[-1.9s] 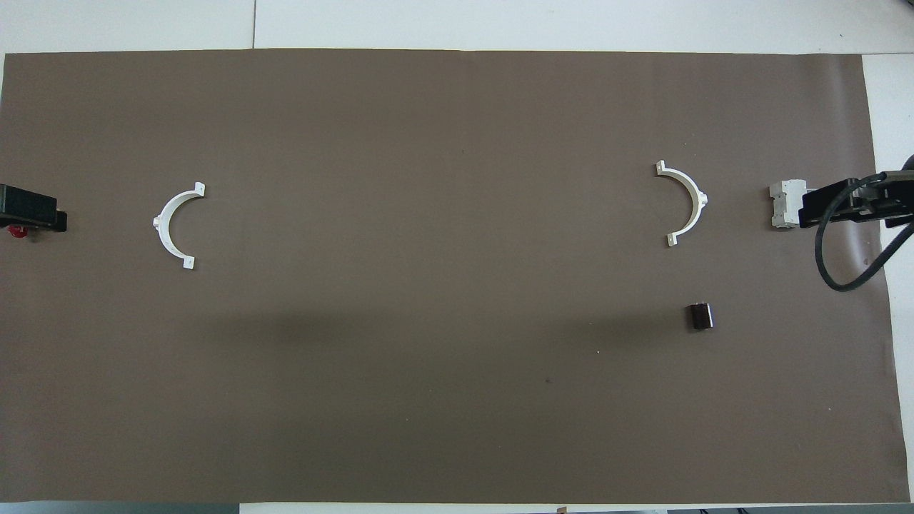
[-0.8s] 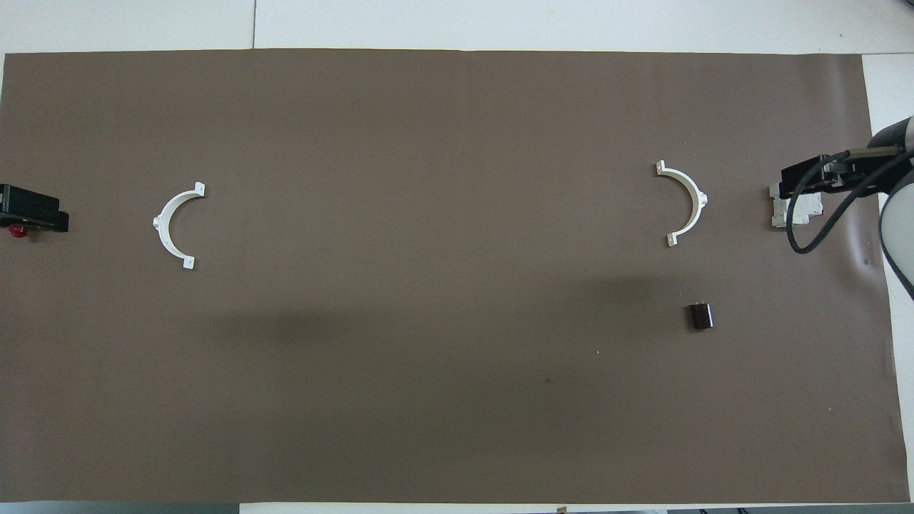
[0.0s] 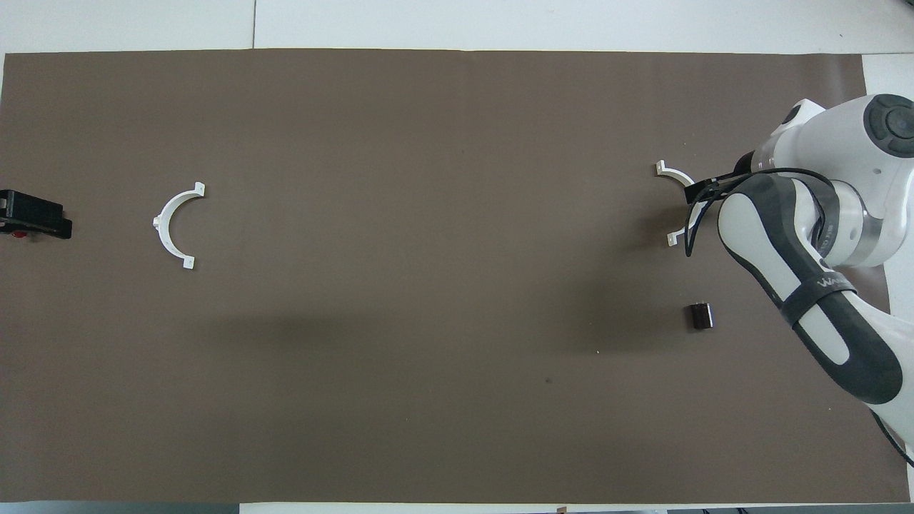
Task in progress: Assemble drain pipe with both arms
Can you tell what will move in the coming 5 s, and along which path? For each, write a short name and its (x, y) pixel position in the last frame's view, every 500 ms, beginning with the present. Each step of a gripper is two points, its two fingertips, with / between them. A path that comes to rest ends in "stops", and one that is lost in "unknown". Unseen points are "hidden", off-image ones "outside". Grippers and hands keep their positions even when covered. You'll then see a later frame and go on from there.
white half-ring pipe clamp: (684, 203) (684, 203) (684, 203) (672, 197) (570, 194) (491, 217) hidden hidden (434, 226) stops
white half-ring pipe clamp: (177, 224) (177, 224) (177, 224) (177, 224) (177, 224) (177, 224) (177, 224) (177, 224) (177, 227) (209, 207) (252, 202)
robot's left gripper: (60, 229)/outside (62, 230)/outside (63, 229)/outside (85, 213)/(11, 217) (119, 201)/(56, 204) (149, 195)/(94, 195) (169, 213)/(118, 209) (171, 222)/(138, 217) (163, 221)/(152, 219) (187, 204)/(175, 203) (273, 203)/(261, 203)
robot's right gripper: (740, 187)/(692, 196) (724, 189)/(687, 197) (716, 192)/(689, 198) (702, 195)/(692, 198) (594, 184)/(582, 185) (490, 221)/(478, 222) (460, 225)/(449, 227) (459, 216)/(441, 218) (544, 170)/(489, 175) (789, 162)/(711, 162) (847, 213)/(770, 219)

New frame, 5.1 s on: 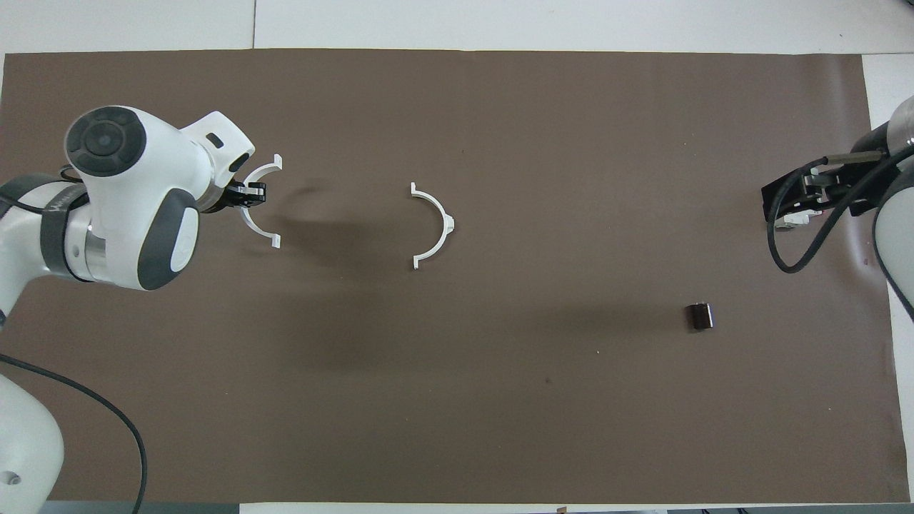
white half-ring pipe clamp: (258, 201) (305, 210) (351, 219) (398, 228) stops
robot's left gripper: (290, 207)/(278, 207) (364, 218)/(353, 220) (377, 221)/(365, 222) (385, 227)/(374, 228) (390, 227)/(369, 229) (399, 219)/(349, 224) (309, 192)/(252, 197) (210, 200)/(146, 201) (122, 221)/(50, 224) (76, 225)/outside (57, 229)/outside
robot's right gripper: (842, 216)/(766, 222) (848, 224)/(769, 231) (853, 219)/(775, 224) (864, 219)/(786, 222) (864, 216)/(787, 219) (892, 218)/(812, 218) stops

